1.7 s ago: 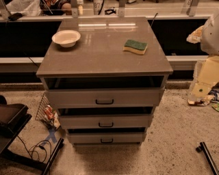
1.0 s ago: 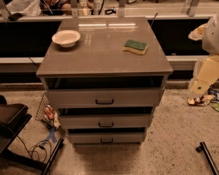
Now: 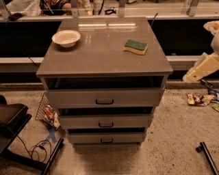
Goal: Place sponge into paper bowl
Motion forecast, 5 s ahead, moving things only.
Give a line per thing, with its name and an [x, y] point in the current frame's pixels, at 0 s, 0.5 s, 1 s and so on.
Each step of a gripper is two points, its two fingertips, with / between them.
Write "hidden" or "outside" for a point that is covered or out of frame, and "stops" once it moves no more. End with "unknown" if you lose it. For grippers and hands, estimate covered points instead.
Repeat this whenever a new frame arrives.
green and yellow sponge: [136, 47] [136, 47] [136, 47] [136, 47] [136, 47] [136, 47] [136, 47] [135, 47] [133, 47] [131, 48] [129, 51]
robot gripper: [184, 80]/[204, 26] [180, 71]/[202, 24] [176, 63]/[200, 23] [167, 60]/[186, 25] [147, 62]/[156, 37] [142, 60]/[150, 37] [141, 57]/[150, 34] [135, 59]/[142, 37] [133, 60]/[137, 40] [132, 59]/[134, 43] [131, 58]/[132, 45]

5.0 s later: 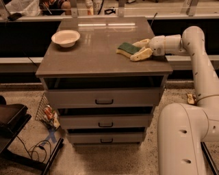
robot gripper: [131, 58]/[132, 45] [131, 58]/[132, 45] [131, 58]/[132, 45] [131, 58]/[132, 45] [131, 58]/[132, 45] [131, 58]/[132, 45] [131, 58]/[132, 45] [131, 58]/[132, 45] [131, 58]/[134, 43] [130, 58]/[135, 41] [130, 57]/[132, 44]

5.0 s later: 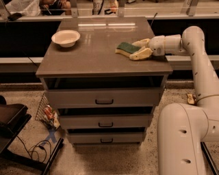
robot gripper: [130, 57]/[132, 44] [130, 57]/[132, 45] [130, 57]/[132, 45] [130, 57]/[132, 45] [130, 57]/[132, 45] [130, 57]/[132, 45] [130, 57]/[132, 45] [130, 57]/[133, 44] [130, 58]/[137, 40] [130, 59]/[140, 38] [130, 59]/[139, 38]

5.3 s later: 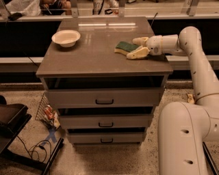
green and yellow sponge: [127, 49] [126, 48] [125, 48] [125, 46] [124, 40] [123, 33] [121, 29] [114, 23] [108, 18] [99, 21] [89, 23]
robot gripper: [127, 56]/[133, 41] [126, 55]/[129, 43] [125, 53]/[128, 43] [125, 51]/[129, 41] [125, 45]/[128, 36] [124, 37]/[128, 29] [122, 33]/[126, 25] [115, 27]/[119, 20] [109, 23]/[114, 15] [100, 26]/[105, 17] [91, 28]/[96, 19]

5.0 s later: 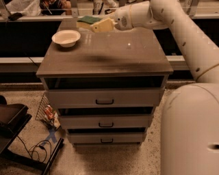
green and yellow sponge: [89, 23] [75, 20] [72, 22] [67, 26] [63, 27] [62, 31] [61, 35] [64, 35] [63, 36] [68, 33] [70, 32]
white paper bowl: [66, 38] [66, 38] [66, 38] [66, 38] [66, 38] [66, 38] [66, 38] [66, 38] [65, 38] [69, 35] [70, 34]
robot gripper: [91, 28]/[96, 19] [76, 24]/[80, 16] [73, 26]/[77, 18] [68, 28]/[72, 21] [64, 30]/[68, 23] [62, 33]/[66, 26] [60, 36]/[64, 30] [62, 36]/[66, 30] [62, 37]/[66, 30] [57, 41]/[65, 28] [54, 33]/[63, 20]

